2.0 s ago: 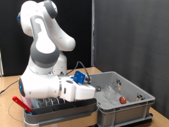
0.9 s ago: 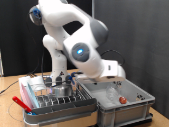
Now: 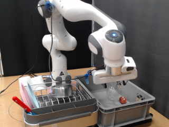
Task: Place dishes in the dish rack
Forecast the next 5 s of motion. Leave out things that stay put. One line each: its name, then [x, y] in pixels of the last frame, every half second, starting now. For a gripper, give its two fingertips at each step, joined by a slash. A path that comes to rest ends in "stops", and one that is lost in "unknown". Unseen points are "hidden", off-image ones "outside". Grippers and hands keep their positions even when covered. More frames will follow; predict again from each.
gripper: [122, 83]/[106, 86] [123, 85]/[107, 88] [122, 88]/[107, 89] [119, 94]/[104, 94] [122, 99]/[107, 99] [121, 109]/[106, 108] [123, 111]/[109, 111] [119, 112]/[114, 111] [118, 106]/[118, 106] [117, 104]/[117, 104] [120, 104]/[115, 104]

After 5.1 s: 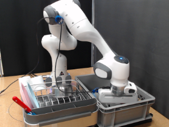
wooden spoon: hidden hidden hidden hidden hidden hidden [121, 93] [123, 83] [124, 76] [123, 69] [124, 67]
clear wine glass: hidden hidden hidden hidden [103, 91] [101, 89] [101, 89] stops
gripper: [120, 105]/[115, 105] [124, 108]/[109, 108] [123, 109]/[108, 109] [122, 110]/[108, 109] [120, 110]/[109, 110] [117, 110]/[113, 110] [118, 109]/[116, 109] [123, 96]/[121, 96] [124, 83]/[122, 84] [124, 78]/[122, 79] [123, 72]/[121, 72]

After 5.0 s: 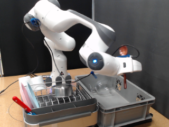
wooden spoon: [124, 67] [123, 66] [118, 62] [108, 62] [101, 65] [97, 69] [93, 73] [90, 78] [91, 87] [92, 93] [95, 101]
gripper: [123, 72]/[121, 72] [128, 72]/[126, 72] [121, 70]/[120, 70] [118, 68]/[116, 67] [106, 69]/[105, 69] [100, 72]/[99, 72] [98, 72]/[96, 72] [91, 79]/[90, 78] [91, 88]/[89, 87] [91, 97]/[90, 95] [90, 99]/[88, 98]

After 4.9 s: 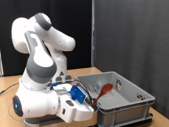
gripper: [90, 99]/[89, 97] [91, 101]/[87, 97] [95, 104]/[85, 94] [101, 97]/[89, 90] [106, 90]/[92, 87] [114, 79]/[96, 81] [117, 73]/[99, 79] [116, 65]/[100, 70] [118, 53]/[103, 57] [118, 51]/[105, 56] [116, 43]/[104, 48]

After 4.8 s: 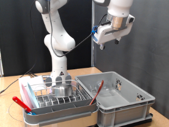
gripper: [116, 44]/[104, 49] [115, 44]/[104, 49] [112, 44]/[106, 48] [105, 48]/[100, 52] [106, 47]/[103, 52] [103, 48]/[101, 53] [100, 49]/[99, 55] [97, 51]/[97, 56] [106, 50]/[100, 55] [113, 51]/[103, 56] [117, 53]/[105, 58]

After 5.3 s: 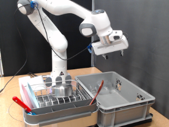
clear wine glass: [101, 88] [101, 88] [101, 88] [101, 88] [101, 88] [101, 88] [101, 88] [102, 89] [102, 90] [103, 91] [103, 92]
gripper: [120, 54]/[108, 58] [122, 56]/[110, 58] [114, 63]/[106, 62] [109, 67]/[101, 64] [106, 76]/[97, 71] [106, 80]/[97, 74] [101, 86]/[94, 77] [105, 90]/[97, 82] [100, 90]/[93, 80] [98, 92]/[92, 81] [96, 94]/[91, 83]

